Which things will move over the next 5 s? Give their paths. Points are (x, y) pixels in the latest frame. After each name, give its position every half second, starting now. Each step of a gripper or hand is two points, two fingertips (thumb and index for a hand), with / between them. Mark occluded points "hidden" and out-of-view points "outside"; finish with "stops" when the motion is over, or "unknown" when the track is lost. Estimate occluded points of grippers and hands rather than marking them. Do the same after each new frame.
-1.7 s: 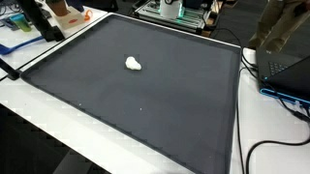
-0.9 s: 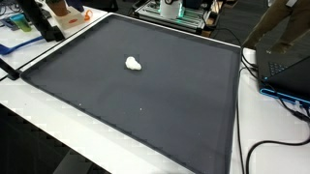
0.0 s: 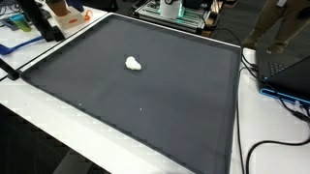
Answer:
gripper: outside outside (133, 7)/(155, 13) (129, 20)/(148, 26) (124, 26)/(144, 31) (147, 40)/(168, 43) (146, 43)/(167, 45) (128, 38)/(149, 41) (126, 38)/(146, 40) (125, 40)/(145, 42) (129, 42)/(149, 44)

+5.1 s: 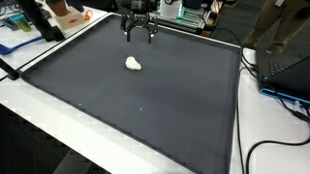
gripper: (130, 42)/(150, 44) (131, 40)/(151, 42) (131, 39)/(152, 43) (130, 38)/(151, 43) (129, 37)/(150, 43) (128, 37)/(149, 45) (129, 38)/(150, 46) (127, 39)/(148, 48) (121, 36)/(142, 47) (117, 39)/(138, 51) (115, 44)/(135, 57)

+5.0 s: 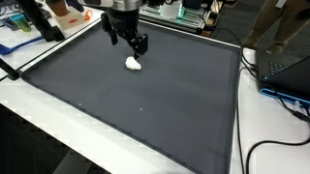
gripper: (115, 44)/(135, 57) (113, 46)/(134, 60) (110, 48)/(130, 63) (112, 51)/(130, 67) (113, 52)/(131, 68) (114, 55)/(130, 71) (116, 56)/(132, 71) (112, 58)/(132, 71) (127, 46)/(150, 56) (133, 35)/(154, 46) (135, 35)/(157, 46)

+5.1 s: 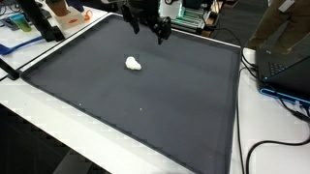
teal scoop with black grip block: hidden hidden hidden hidden (216, 7) (199, 3) (189, 7) (195, 22) (191, 8) (192, 3) (195, 2)
human hand: outside outside outside outside (216, 12)/(211, 19) (199, 7)/(195, 14) (192, 11)/(187, 16) (191, 22)/(187, 28) (188, 11)/(184, 17) (189, 7)/(185, 11) (192, 4)/(188, 8)
gripper: (137, 32)/(159, 42) (159, 5)/(182, 12) (165, 1)/(187, 7) (165, 2)/(187, 8) outside/(196, 2) outside outside outside outside outside outside

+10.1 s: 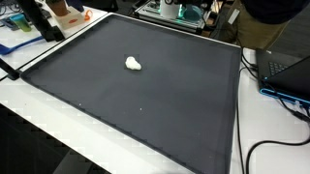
teal scoop with black grip block: (192, 6) (192, 6) (192, 6) (187, 9) (167, 12) (153, 14) (145, 22) (131, 34) (130, 38) (130, 45) (128, 48)
gripper: outside outside outside outside outside outside (135, 6)/(147, 9) (122, 21)/(133, 25) (120, 26)/(131, 30) (121, 35)/(132, 39) (119, 37)/(129, 42)

